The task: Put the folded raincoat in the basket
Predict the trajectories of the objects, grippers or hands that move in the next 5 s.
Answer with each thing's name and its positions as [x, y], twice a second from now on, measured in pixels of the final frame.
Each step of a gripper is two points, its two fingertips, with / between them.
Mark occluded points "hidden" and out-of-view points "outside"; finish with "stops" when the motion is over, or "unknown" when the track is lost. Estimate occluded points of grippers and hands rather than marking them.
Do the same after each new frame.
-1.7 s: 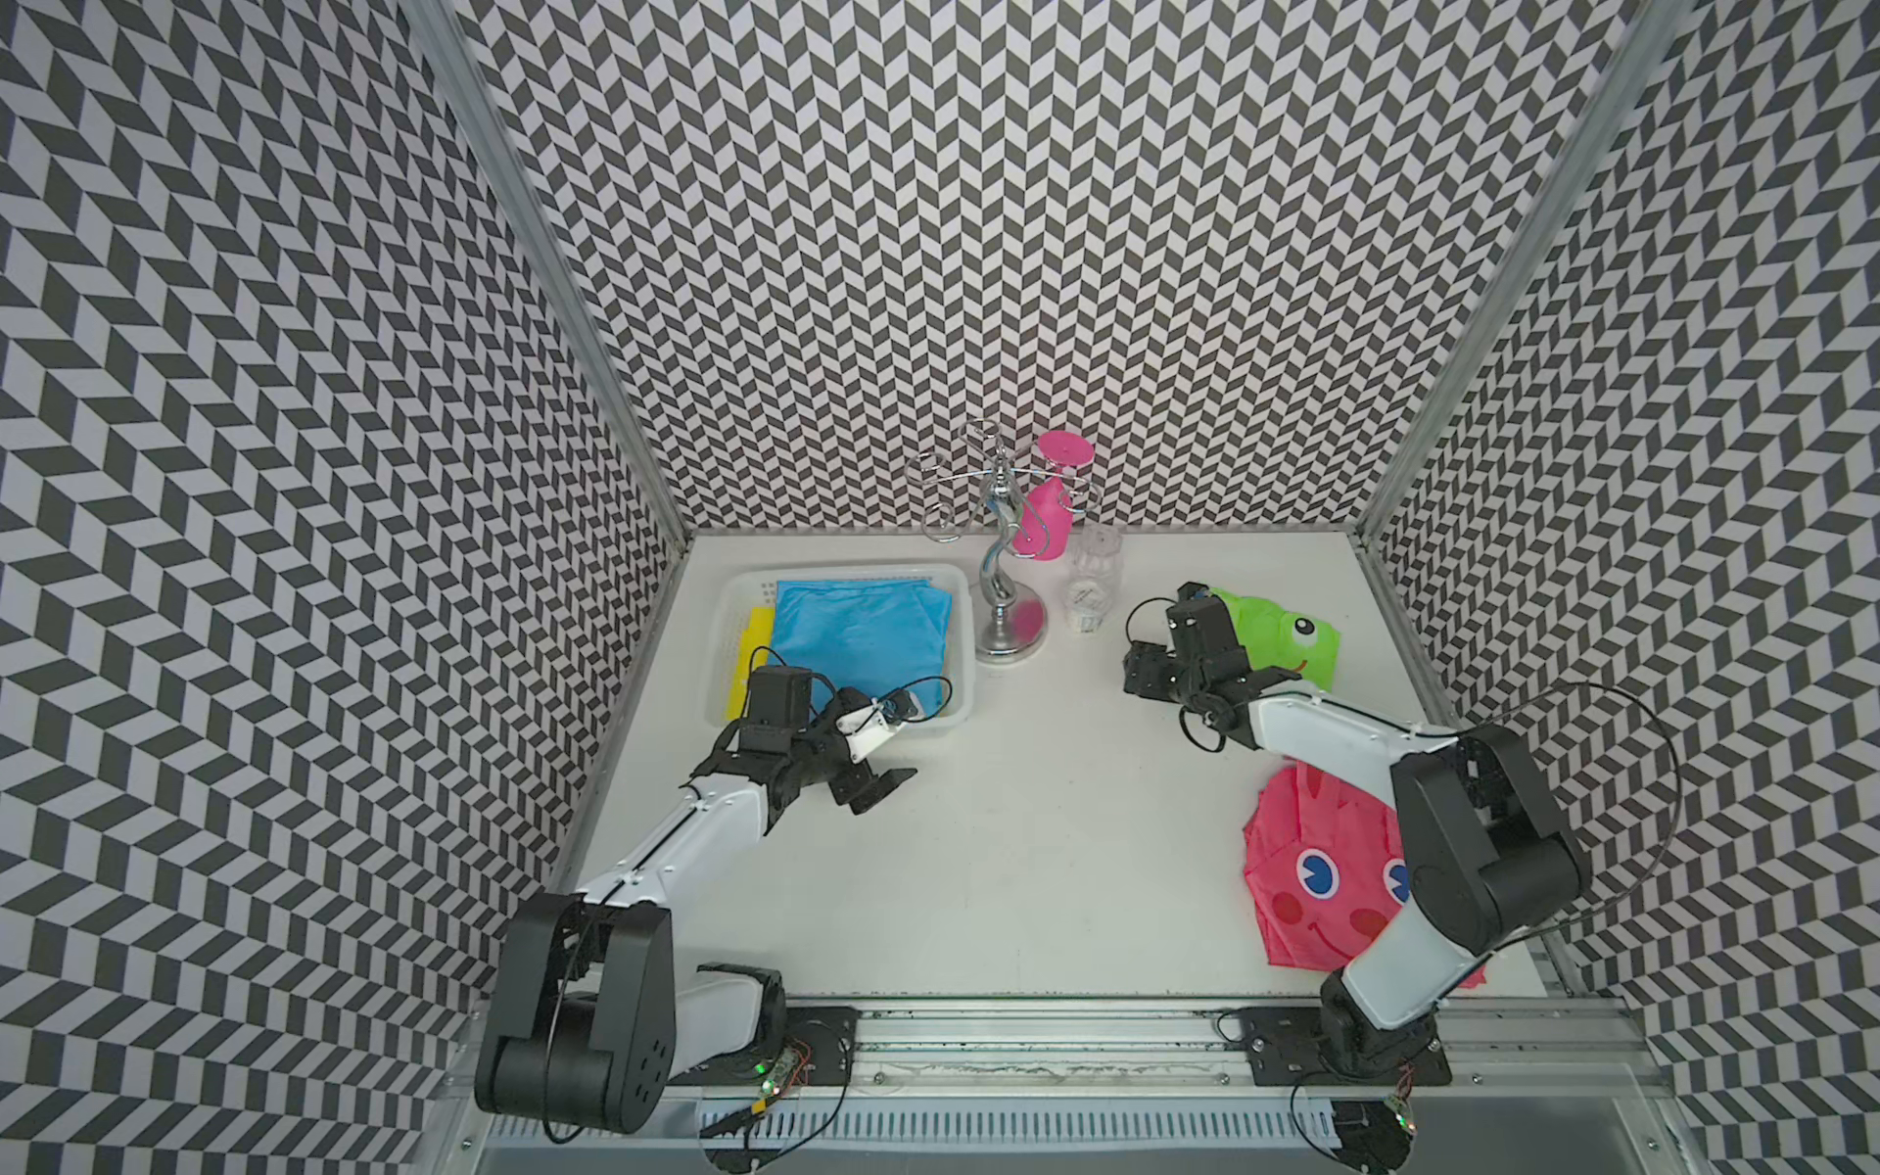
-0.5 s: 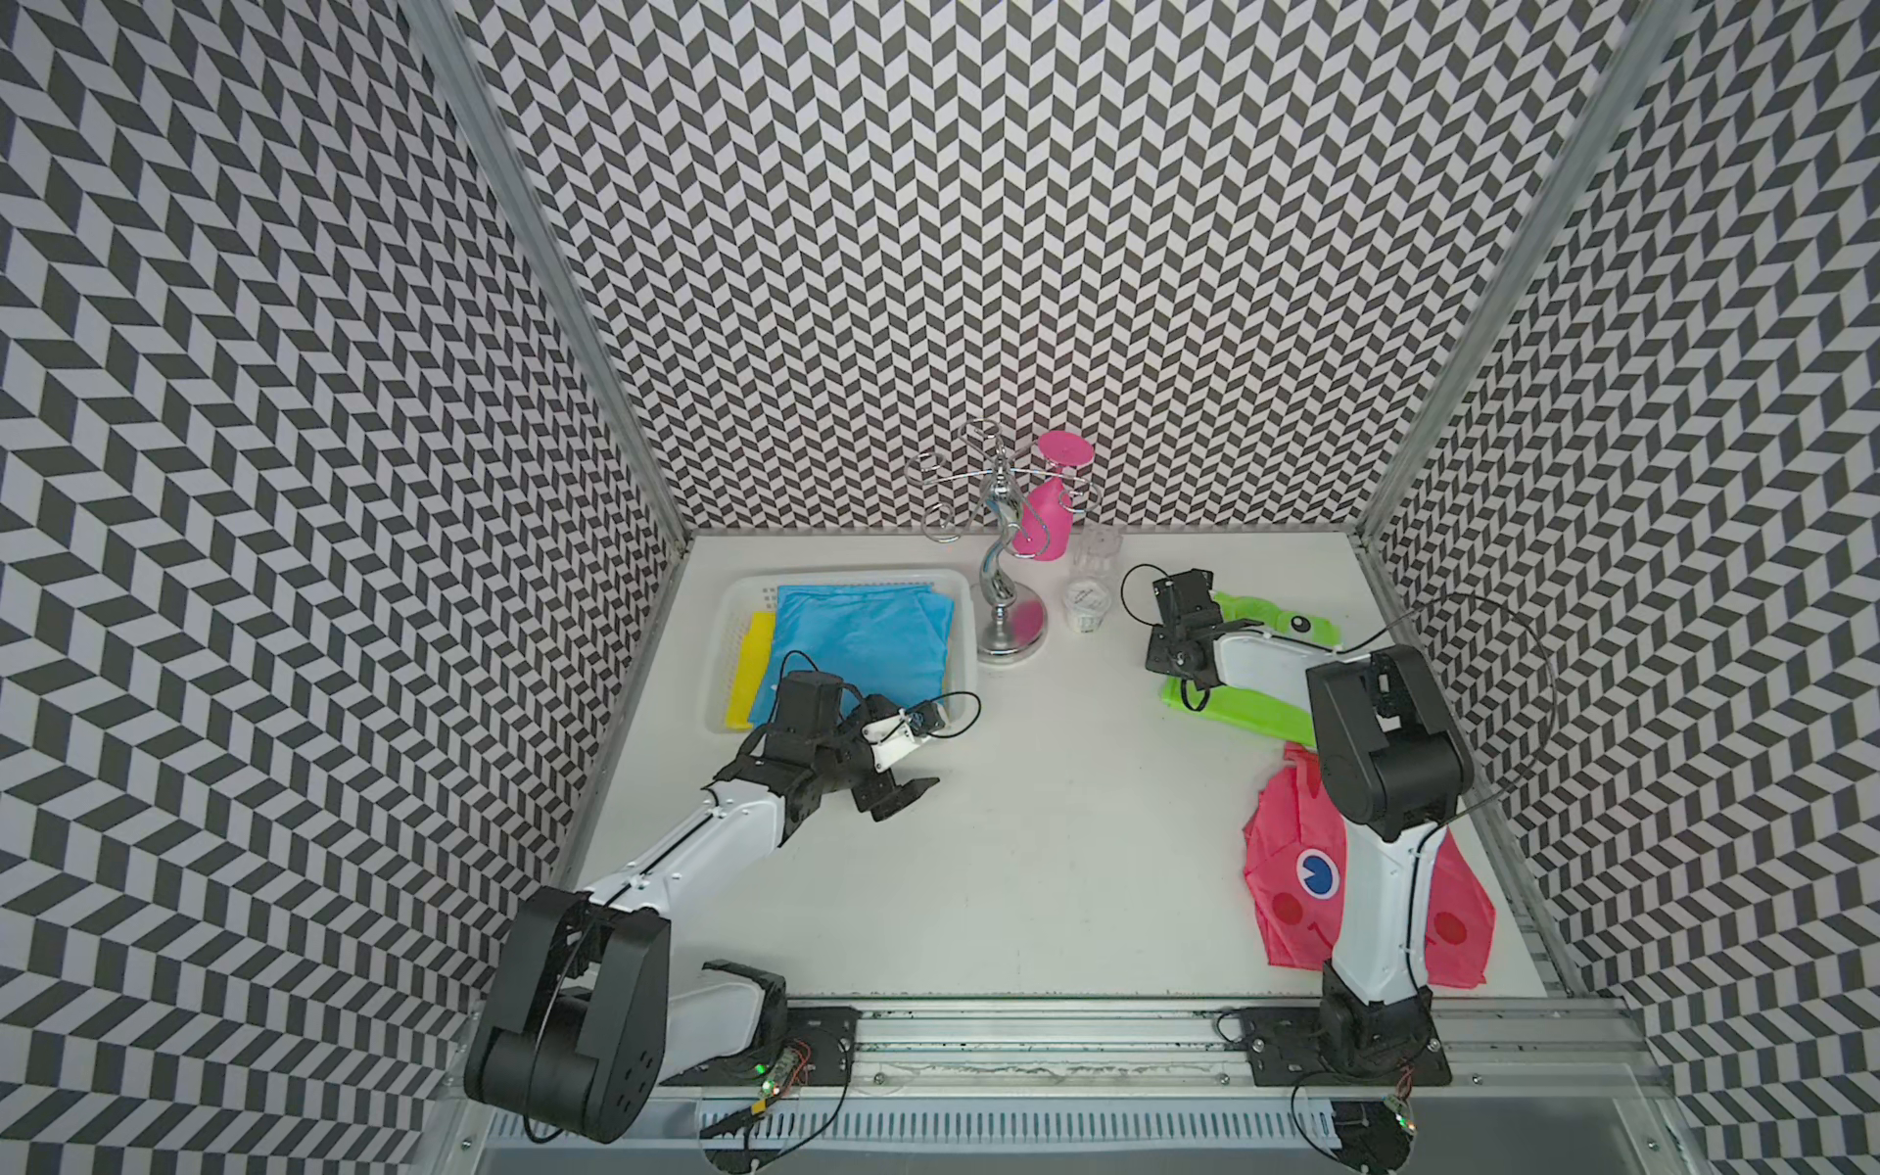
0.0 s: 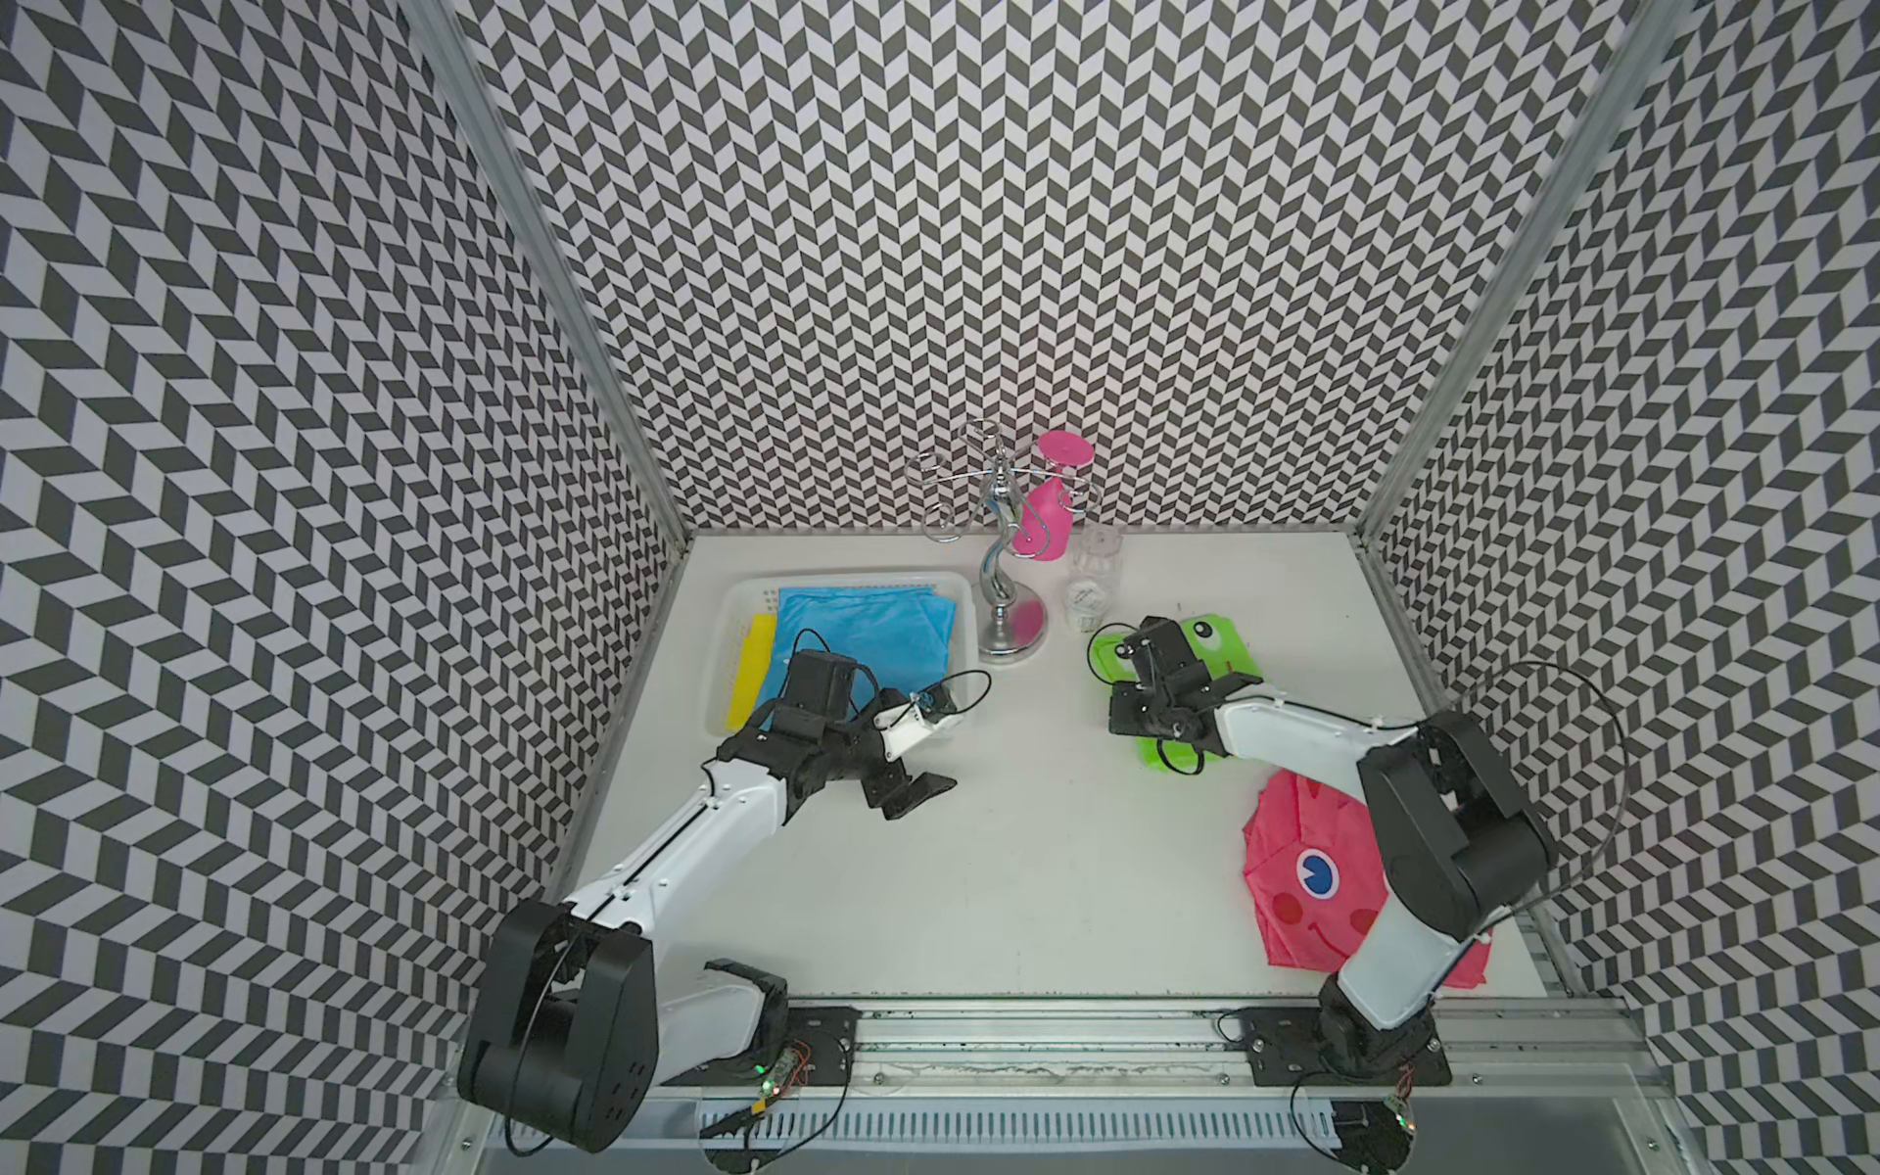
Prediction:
green frog raincoat: [1184, 687] [1118, 768] [1110, 784] [1110, 789] [1083, 812] [1070, 829] [1035, 837] [1021, 862] [1004, 877] [994, 846] [930, 757]
robot's left gripper: [928, 721]/[952, 782] [964, 749]/[986, 807] [1005, 829]/[1011, 901] [1028, 820]/[1032, 894] [1024, 816]/[1025, 883] [1015, 834]/[1008, 912] [956, 675]/[975, 754] [971, 781]/[965, 857] [973, 832]/[972, 837] [968, 783]/[958, 822] [813, 642]/[841, 721]
robot's right gripper: [1124, 709]/[1125, 710] [1032, 829]/[1052, 827] [1136, 715]/[1176, 721] [1158, 737]/[1183, 741] [1109, 778]/[1116, 778] [1108, 789]/[1109, 789] [1072, 792]/[1074, 790] [1058, 827]/[1059, 824] [1048, 868]/[1060, 792] [1021, 859]/[1021, 855] [950, 768]/[950, 764]

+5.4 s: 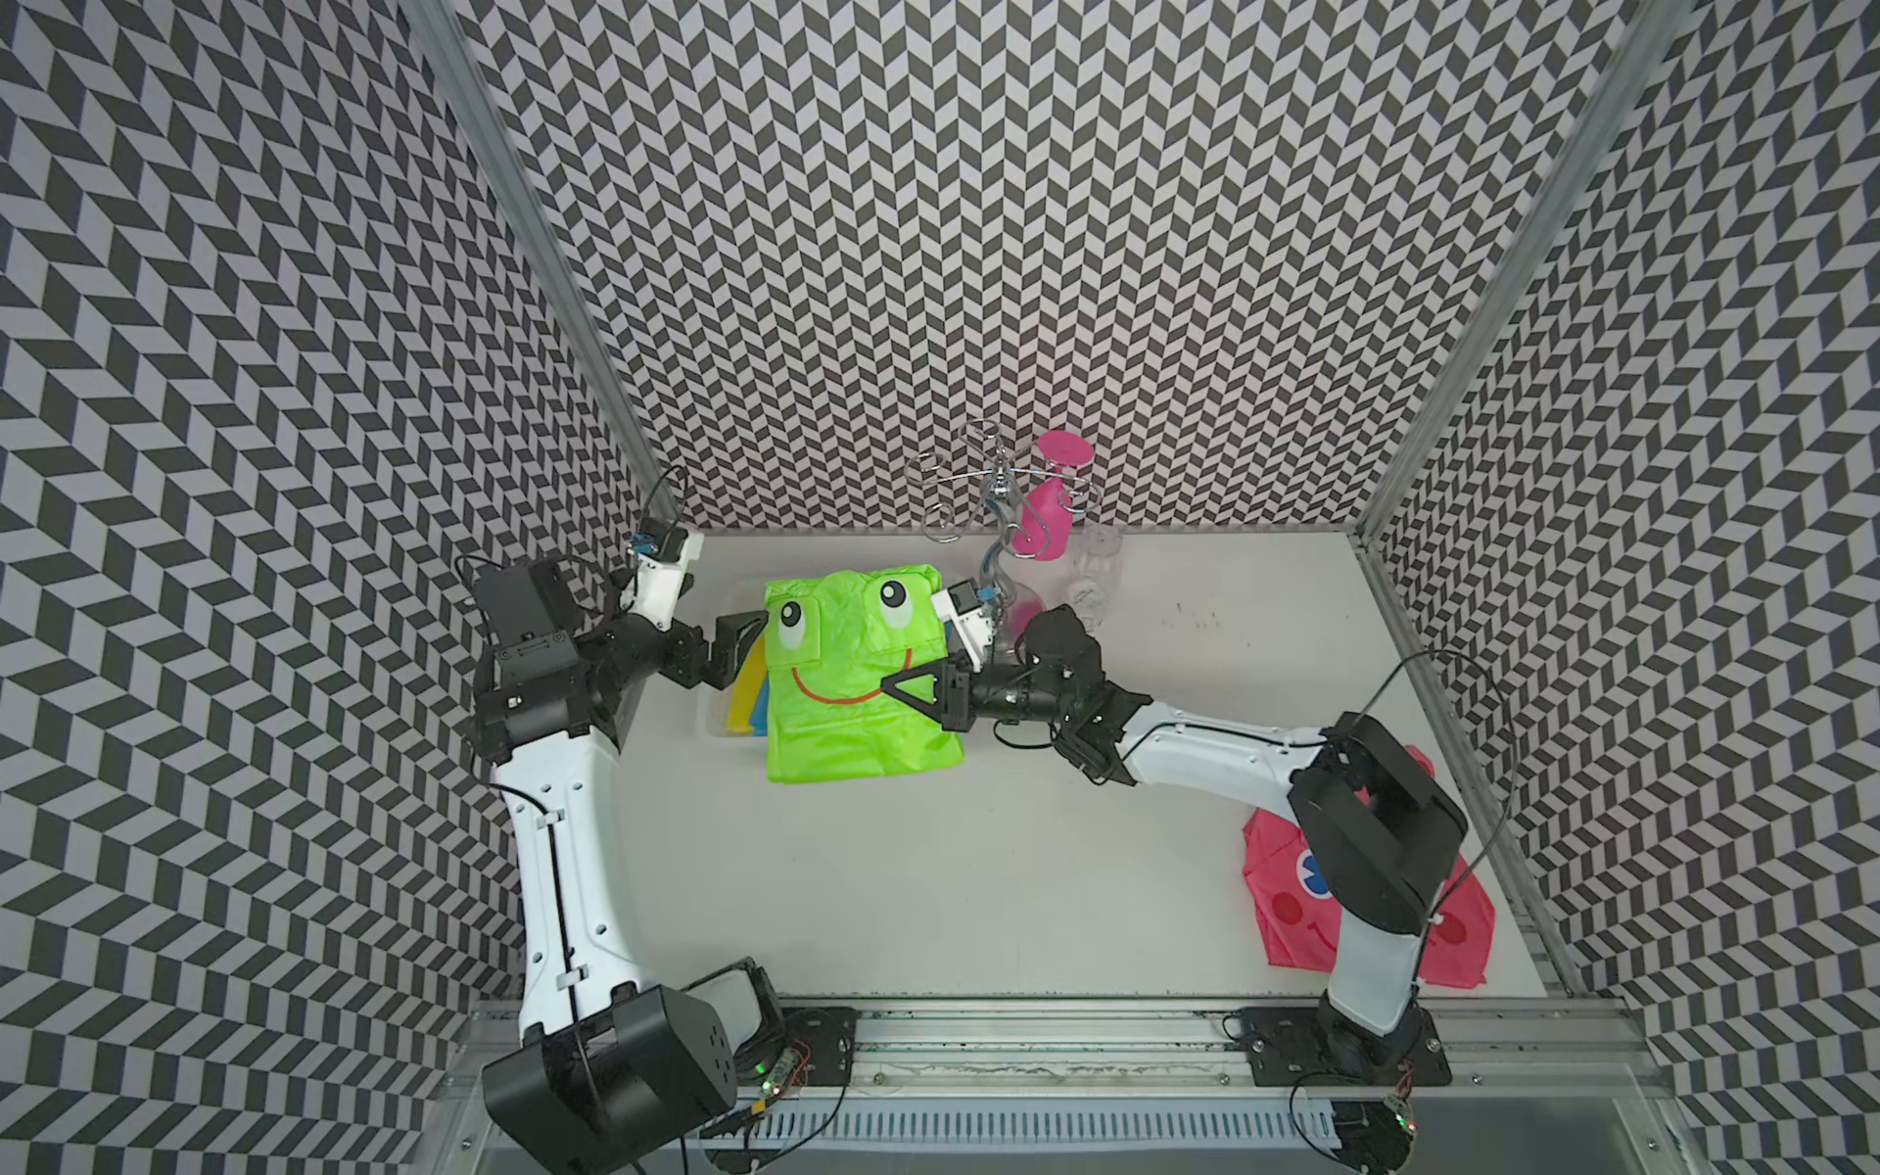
pink rabbit raincoat: [1360, 872] [1360, 872] [1360, 872] [1360, 872] [1360, 872] [1360, 872] [1360, 872] [1360, 872] [1345, 867] [1258, 835] [1186, 808]
robot's left gripper: [694, 579]/[765, 615] [717, 626]/[783, 651] [741, 637]/[806, 667] [759, 637]/[823, 668] [777, 664]/[839, 692] [772, 667]/[835, 690] [791, 668]/[849, 695] [911, 698]/[942, 762] [989, 797]/[1000, 874] [986, 807]/[997, 885] [1004, 801]/[1015, 880]
robot's right gripper: [882, 685]/[884, 684] [876, 691]/[877, 692] [874, 652]/[875, 654] [867, 652]/[875, 661] [875, 654]/[889, 671] [908, 645]/[925, 663] [972, 671]/[996, 686] [1174, 692]/[1230, 731] [1246, 773]/[1303, 822] [1148, 757]/[1198, 799] [1112, 719]/[1157, 759]

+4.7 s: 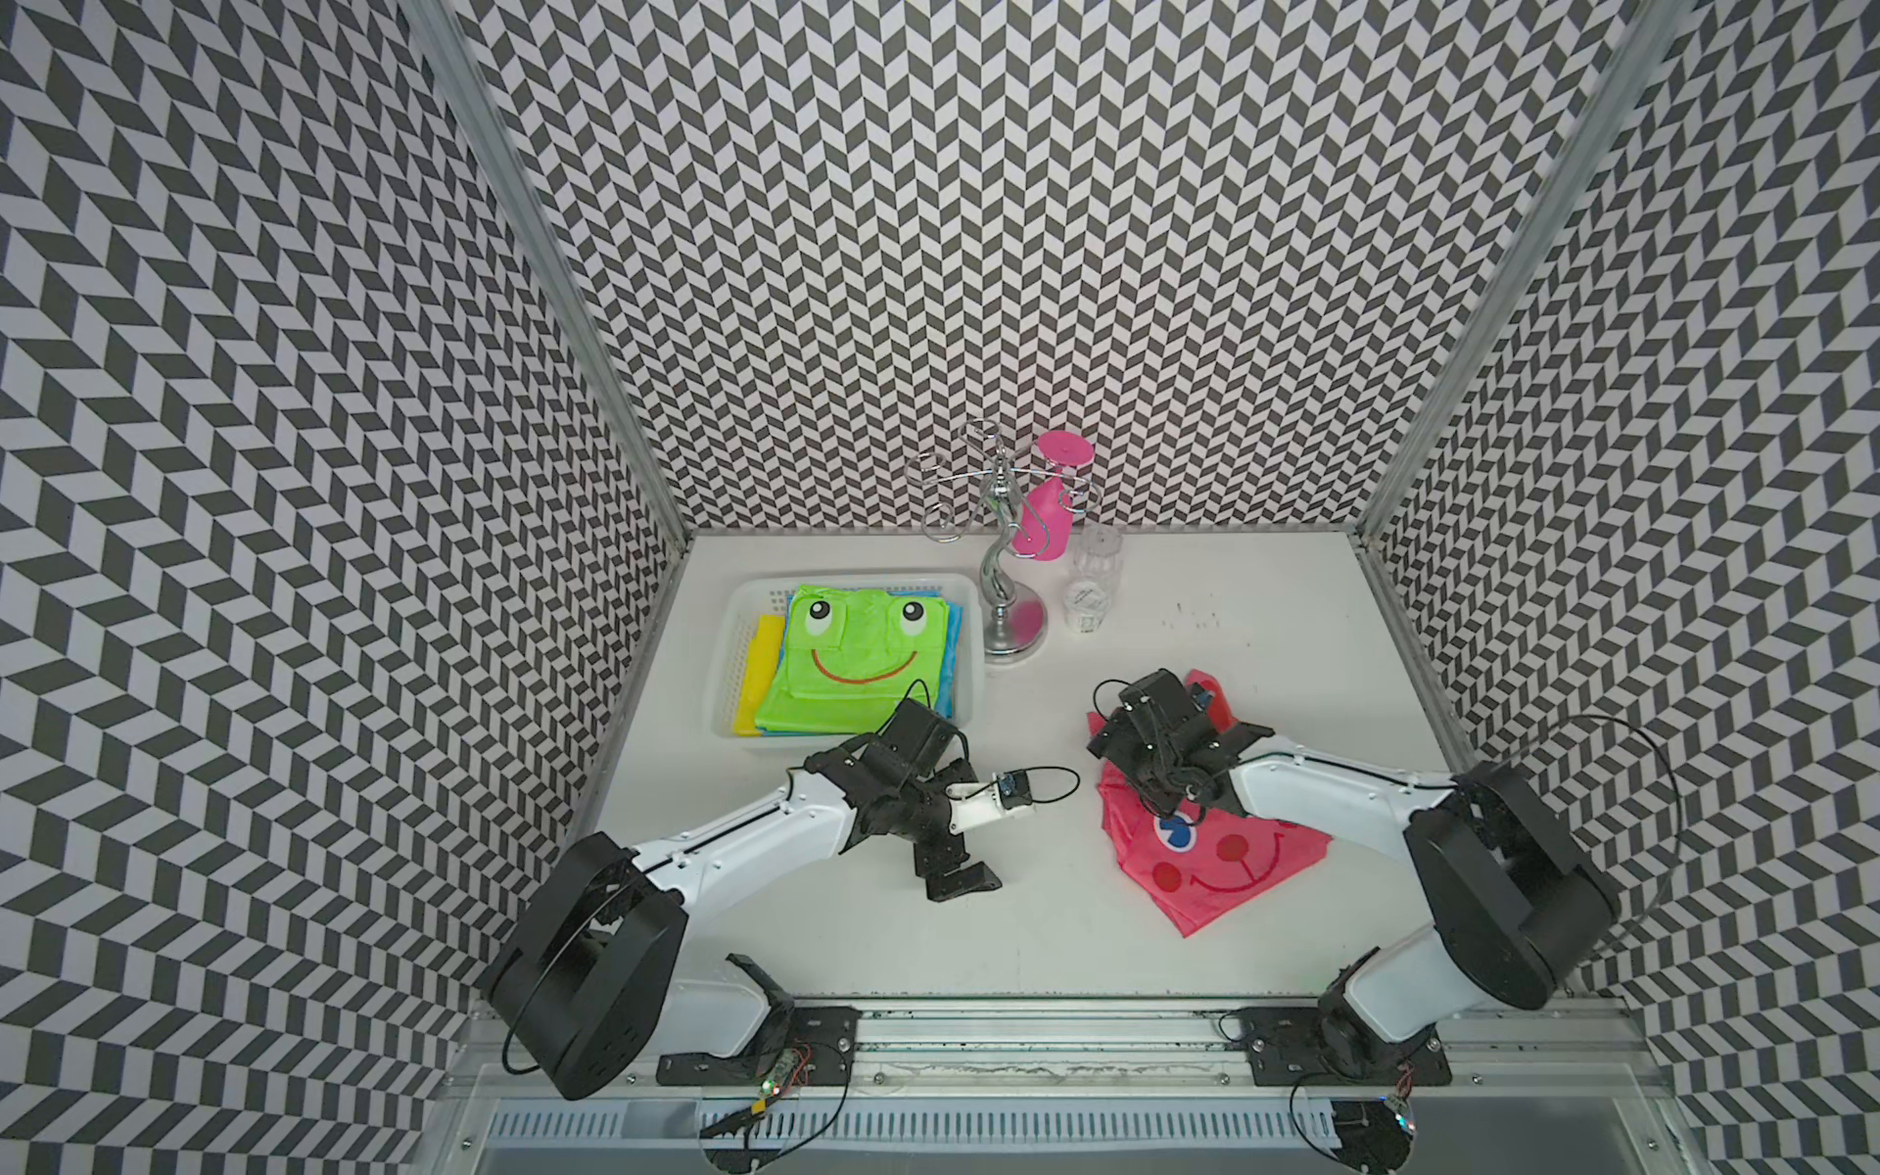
pink rabbit raincoat: [1202, 814] [1178, 805] [1151, 807] [1128, 814] [1113, 820] [1087, 815] [1087, 812] [1082, 803] [1075, 791] [1072, 778] [1084, 756]
robot's left gripper: [986, 807]/[997, 885] [1018, 818]/[1026, 899] [1025, 816]/[1033, 896] [989, 795]/[1004, 870] [1008, 820]/[1012, 901] [990, 799]/[994, 878] [1025, 830]/[1023, 904] [1042, 831]/[1043, 902] [1042, 830]/[1042, 905] [1069, 809]/[1059, 898] [1073, 815]/[1073, 827]
robot's right gripper: [1095, 741]/[1139, 782] [1192, 720]/[1236, 764] [1212, 748]/[1255, 789] [1172, 814]/[1219, 849] [1192, 820]/[1235, 849] [1132, 862]/[1172, 884] [1136, 880]/[1177, 903] [1126, 890]/[1153, 907] [1134, 907]/[1136, 908] [1115, 846]/[1115, 847] [1120, 825]/[1121, 826]

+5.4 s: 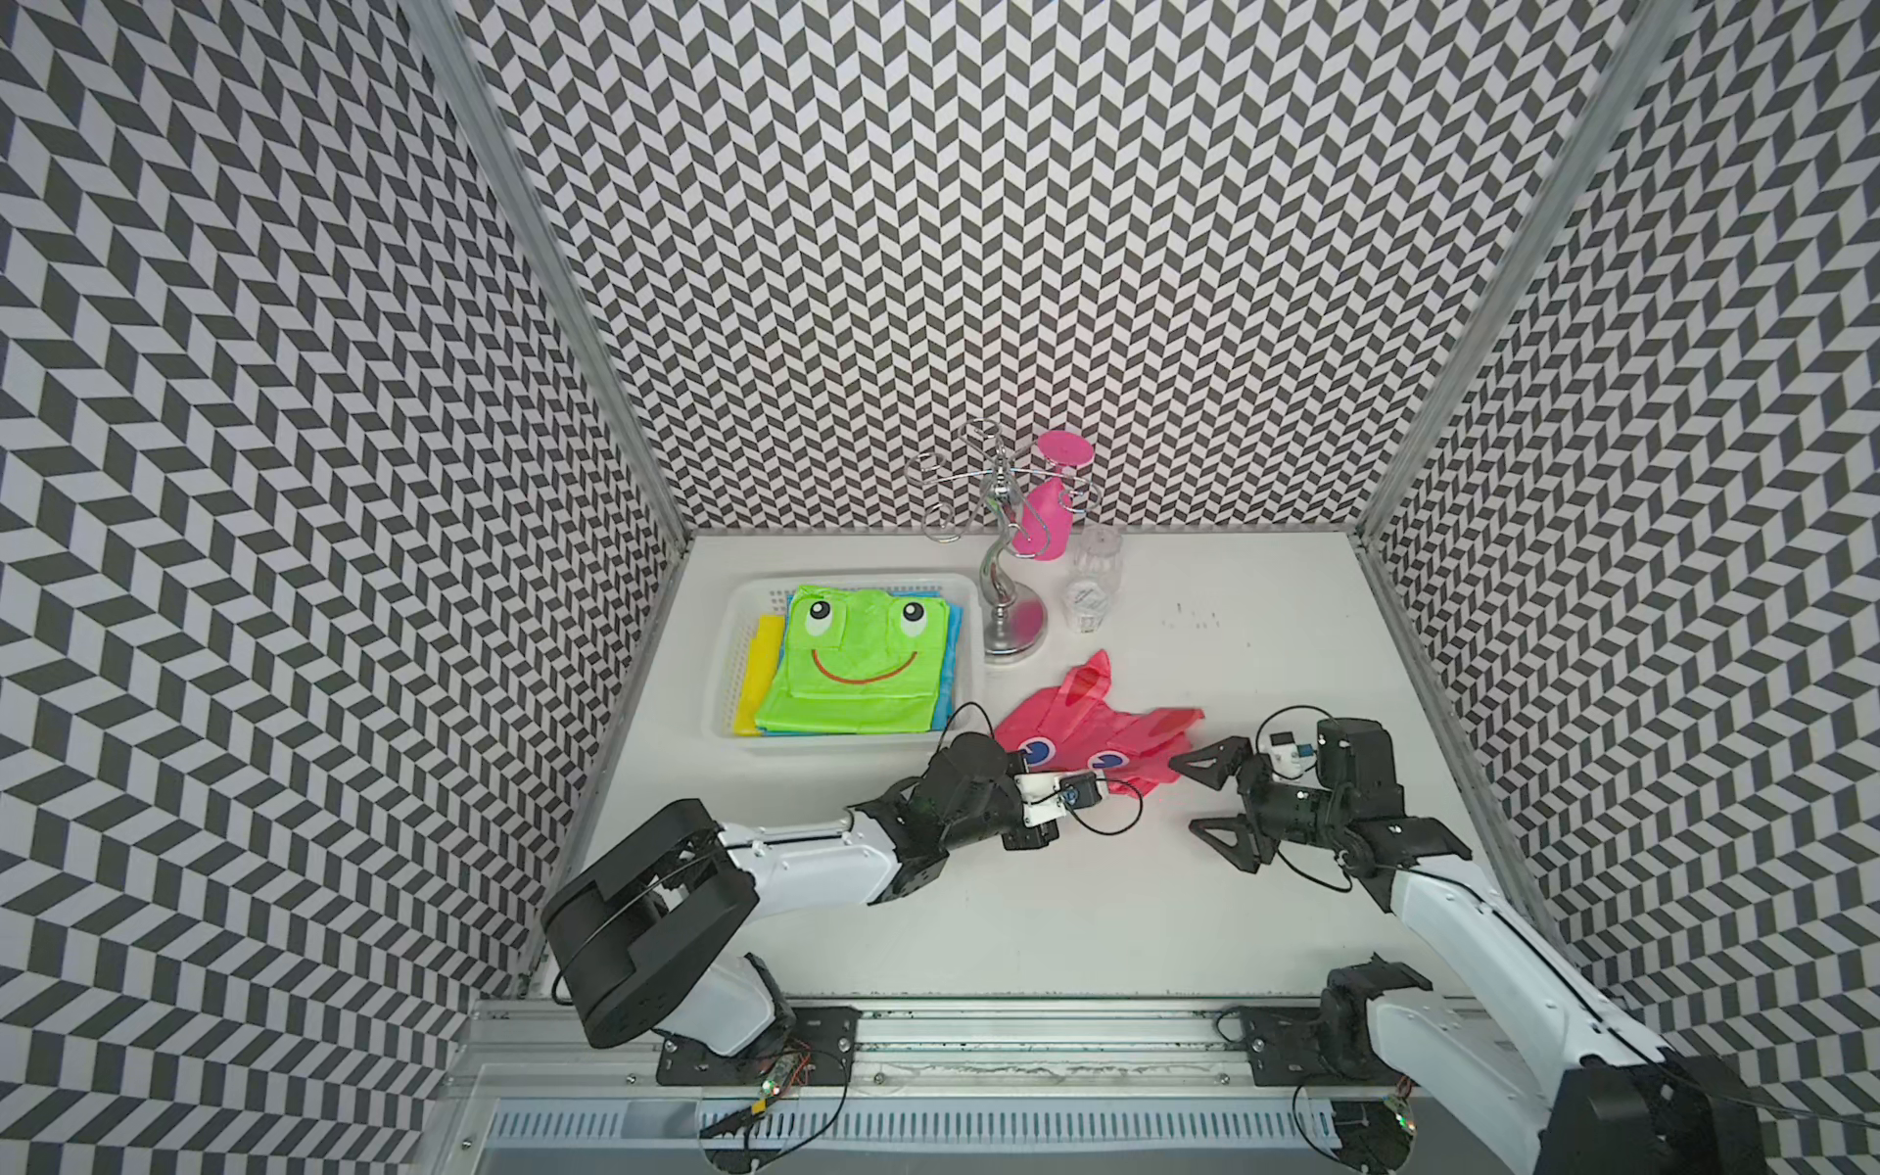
pink rabbit raincoat: [1093, 737] [1093, 748] [1101, 757] [1103, 764] [1108, 751] [1074, 714] [931, 678] [800, 644] [760, 634] [774, 649] [805, 659]
robot's left gripper: [1079, 780]/[1079, 782] [1082, 796]/[1082, 798] [1084, 797]/[1085, 800] [1091, 817]/[1092, 826] [1040, 729]/[1037, 786] [930, 671]/[945, 727] [725, 624]/[778, 651] [641, 624]/[697, 631] [640, 625]/[697, 632] [681, 646]/[734, 657] [726, 650]/[777, 669]
robot's right gripper: [1168, 766]/[1188, 826] [1168, 761]/[1182, 827] [1145, 785]/[1159, 848] [1140, 797]/[1141, 800] [1134, 756]/[1134, 759] [1080, 695]/[1081, 696] [907, 667]/[908, 667] [778, 612]/[780, 612] [741, 611]/[742, 611] [794, 611]/[795, 611] [840, 637]/[843, 638]

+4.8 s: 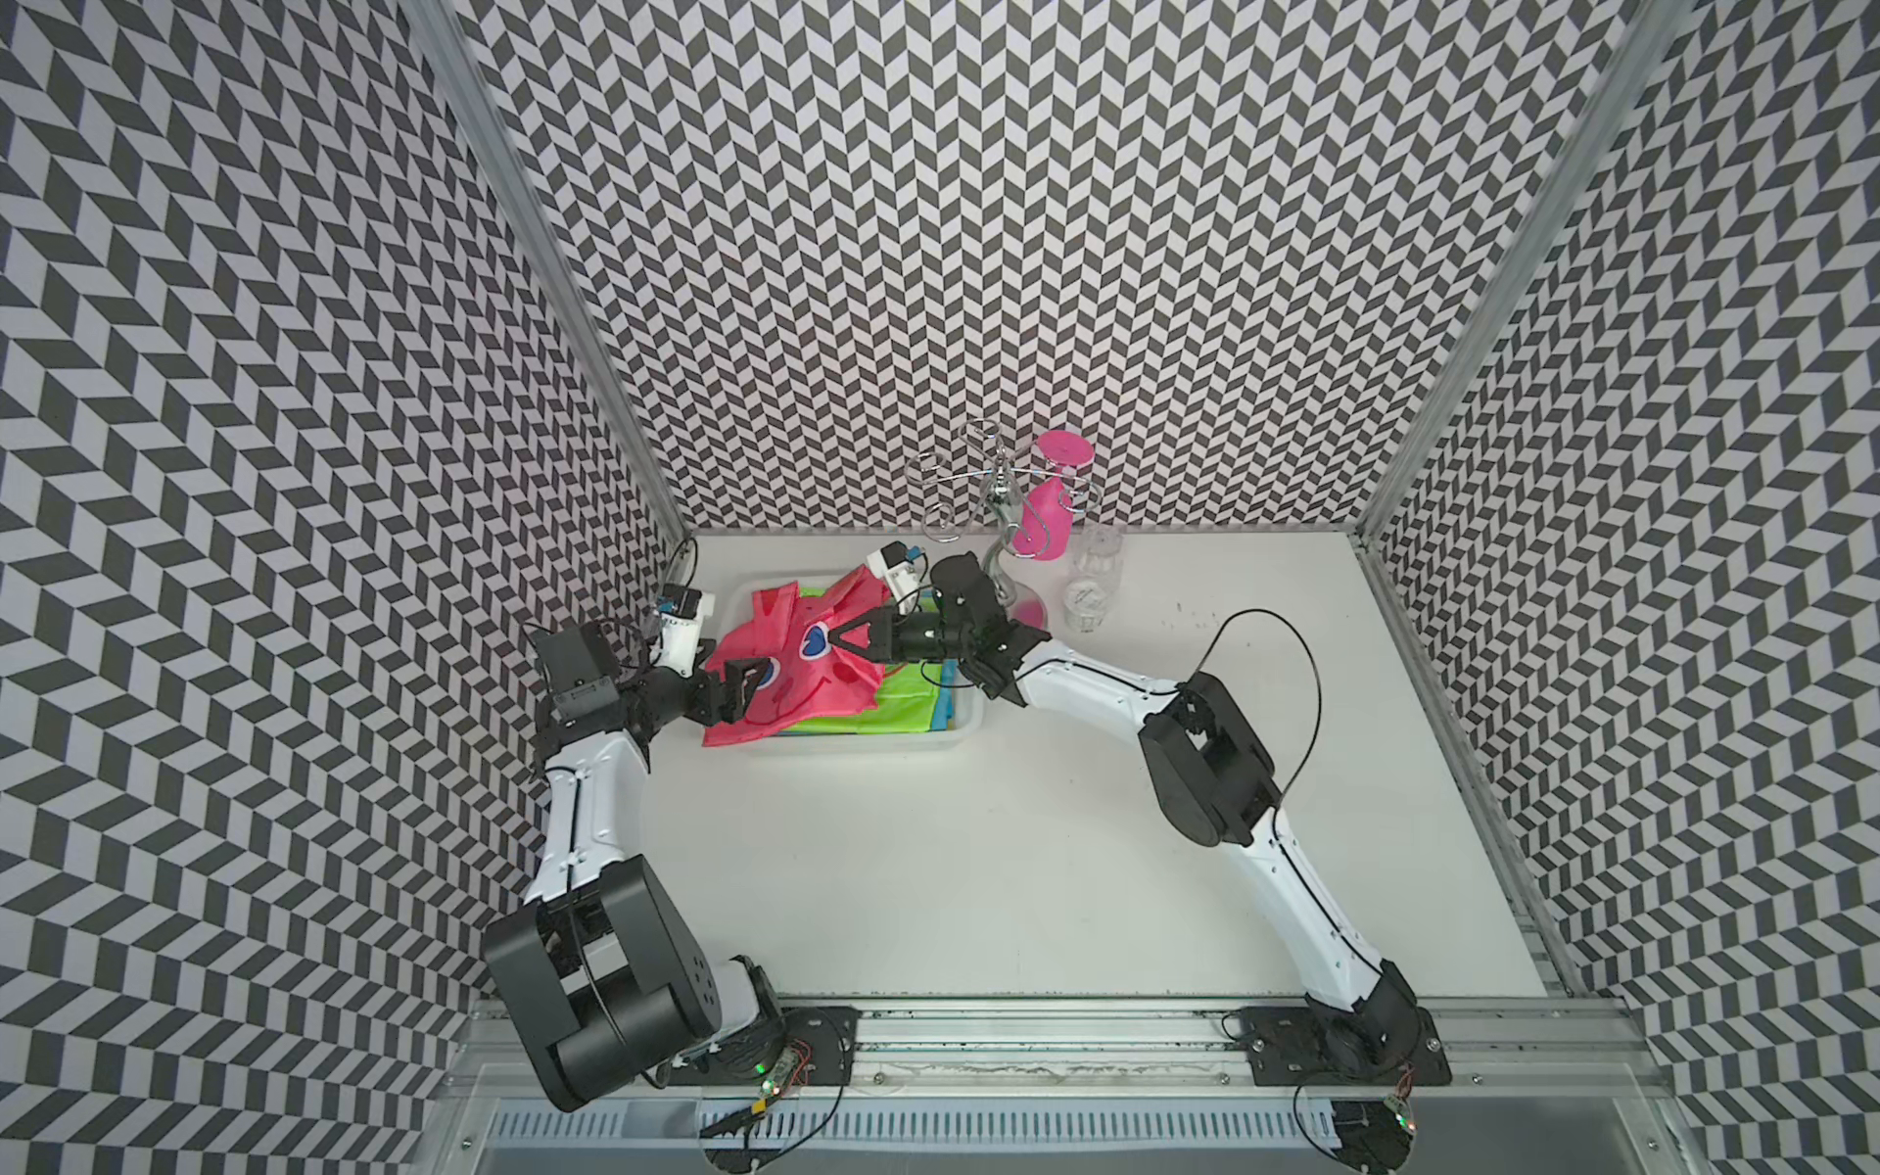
pink rabbit raincoat: [799, 658] [814, 660] [828, 660] [843, 658] [861, 655] [869, 652] [871, 652] [871, 655] [862, 672] [872, 698] [956, 758]
white plastic basket: [846, 655] [846, 655] [846, 655] [846, 655] [846, 655] [846, 655] [846, 655] [845, 658] [843, 671] [858, 695] [945, 755]
blue folded raincoat: [858, 655] [858, 655] [858, 655] [858, 655] [858, 655] [858, 655] [858, 655] [858, 658] [858, 673] [875, 698] [962, 758]
yellow folded raincoat: hidden hidden hidden hidden hidden hidden hidden [822, 670] [821, 686] [836, 712] [918, 770]
robot's left gripper: [713, 644]/[765, 662] [724, 651]/[776, 670] [720, 654]/[773, 675] [752, 663]/[804, 689] [763, 661]/[814, 690] [772, 676]/[822, 702] [781, 674]/[831, 701] [785, 666]/[837, 695] [742, 640]/[808, 672] [687, 633]/[762, 654] [702, 629]/[775, 645]
robot's right gripper: [831, 634]/[832, 634] [855, 651]/[860, 653] [876, 639]/[880, 642] [902, 636]/[903, 636] [923, 637]/[924, 637] [921, 629]/[934, 636] [942, 656]/[962, 669] [962, 694]/[981, 706] [957, 712]/[984, 718] [986, 745]/[996, 747] [1097, 820]/[1107, 823]

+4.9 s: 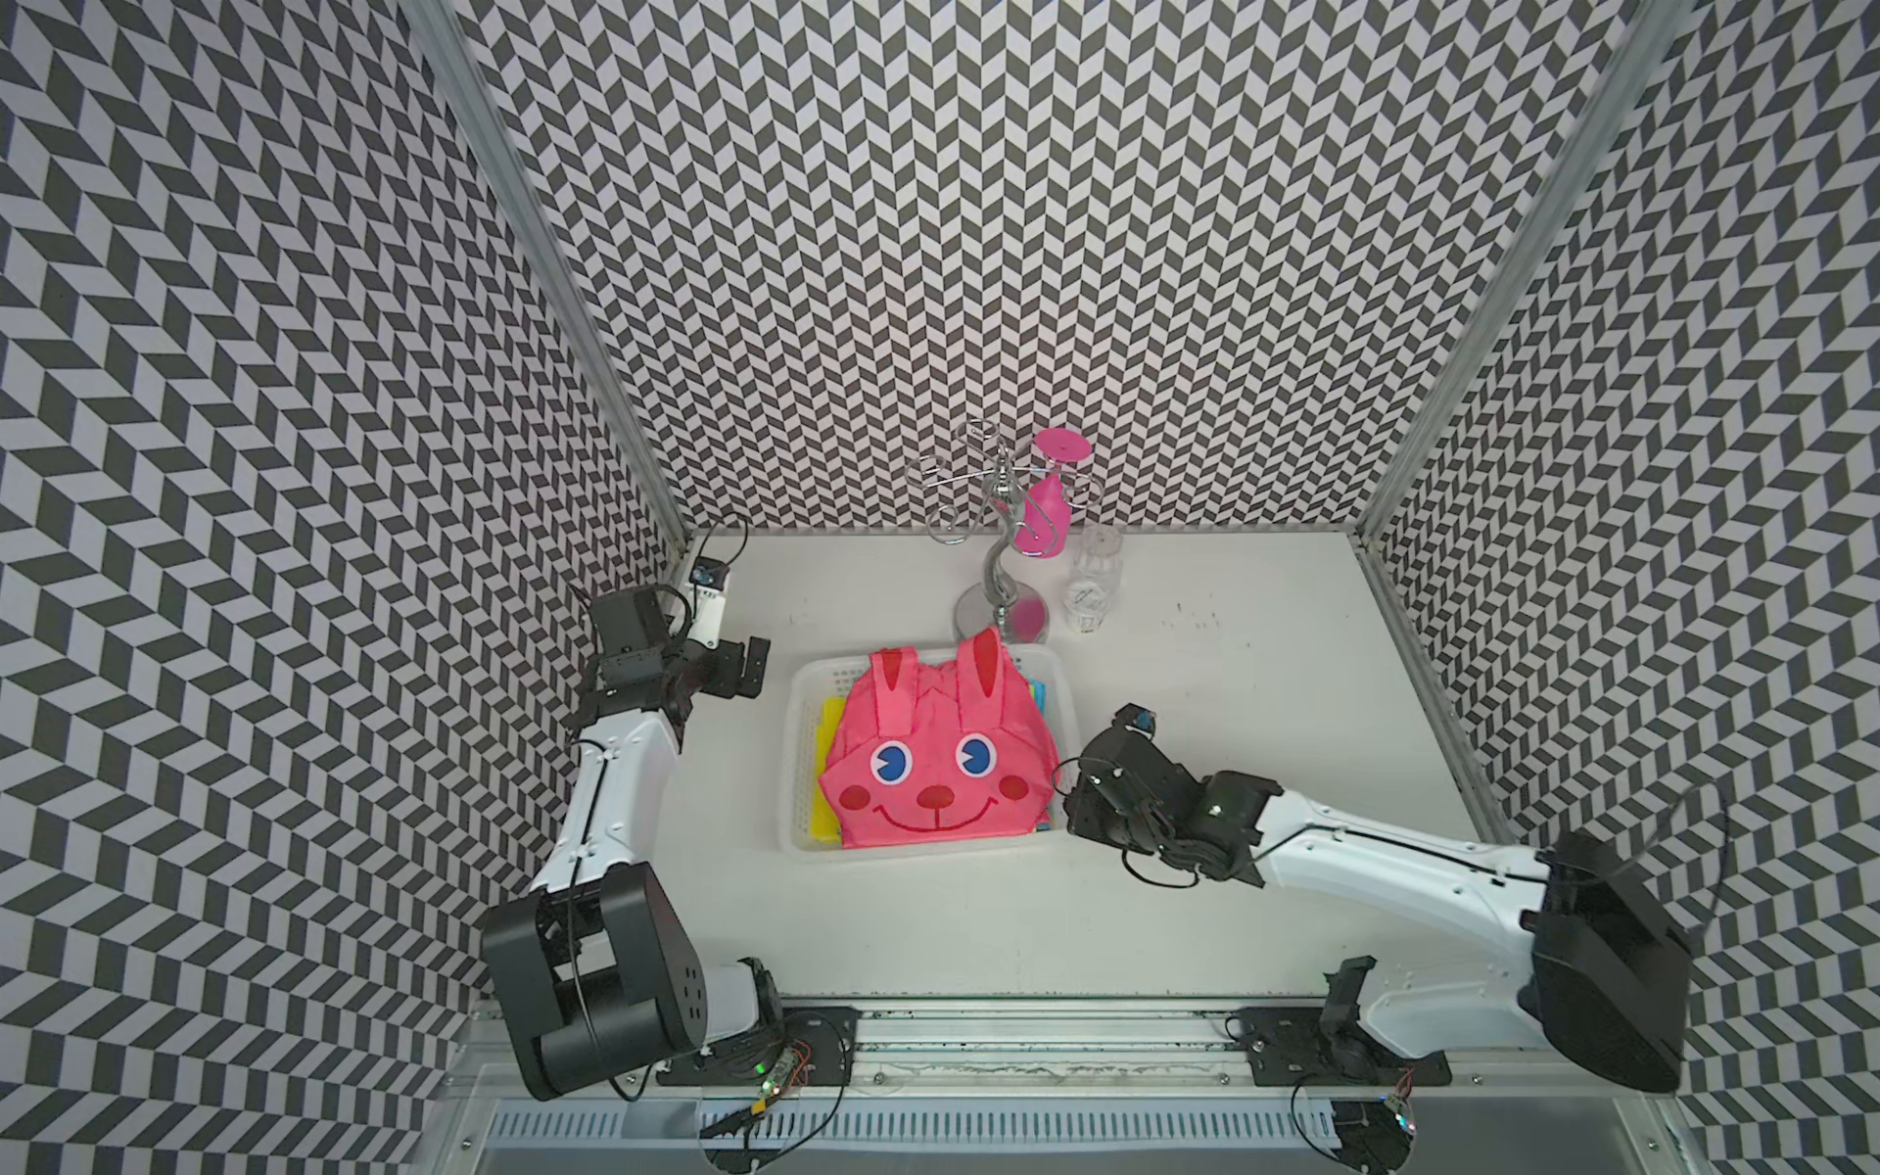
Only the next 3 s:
pink rabbit raincoat: [940, 752] [1019, 781] stops
white plastic basket: [928, 749] [1014, 778] stops
blue folded raincoat: [946, 752] [1028, 781] stops
yellow folded raincoat: [902, 764] [981, 793] stops
robot's left gripper: [692, 626]/[766, 645] [759, 666]/[826, 673] [779, 684]/[849, 696] [771, 673]/[843, 680] stops
robot's right gripper: [1070, 805]/[1080, 808] [1174, 795]/[1223, 814] [1224, 663]/[1294, 690] [1243, 642]/[1318, 648] [1238, 664]/[1311, 667] stops

